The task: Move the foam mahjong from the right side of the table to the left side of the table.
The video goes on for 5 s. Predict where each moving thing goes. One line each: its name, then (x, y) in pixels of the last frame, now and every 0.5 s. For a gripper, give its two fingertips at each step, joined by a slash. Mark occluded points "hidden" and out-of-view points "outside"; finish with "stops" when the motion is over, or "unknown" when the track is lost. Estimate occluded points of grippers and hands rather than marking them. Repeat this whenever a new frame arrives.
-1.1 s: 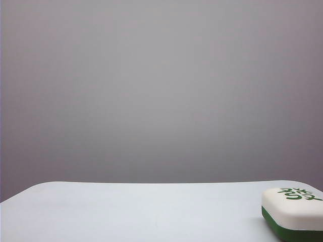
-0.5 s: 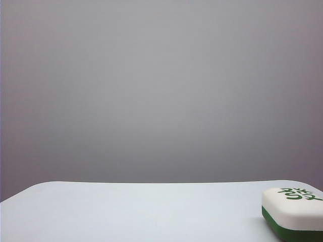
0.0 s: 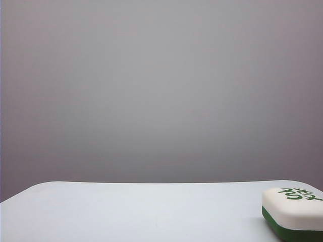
white and green foam mahjong tile: (297, 214) (297, 214) (297, 214) (297, 214) (285, 214) (237, 213) (237, 216) (209, 212) (143, 215) (91, 216) (54, 217)
robot's left gripper: outside (33, 27)/(33, 27) (47, 56)/(47, 56) (69, 59)/(69, 59) (70, 58)/(70, 58) (61, 64)/(61, 64) (47, 71)/(47, 71) (46, 71)/(46, 71) (30, 77)/(30, 77) (5, 57)/(5, 57) outside
robot's right gripper: outside outside outside outside (312, 213)/(312, 213) (258, 205)/(258, 205) (269, 221)/(269, 221) (236, 211)/(236, 211) (176, 219)/(176, 219) (123, 220)/(123, 220) (80, 219)/(80, 219)

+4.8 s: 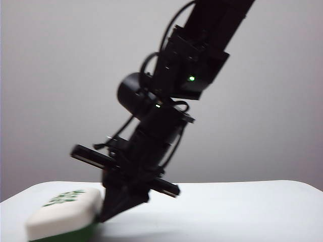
white and green foam mahjong tile: (65, 217) (43, 217) (34, 218) stops
robot's right gripper: (100, 222)/(100, 222) (60, 235)/(60, 235) (66, 227)/(66, 227) (119, 161)/(119, 161) (226, 26)/(226, 26) (313, 39)/(313, 39) outside outside outside outside outside

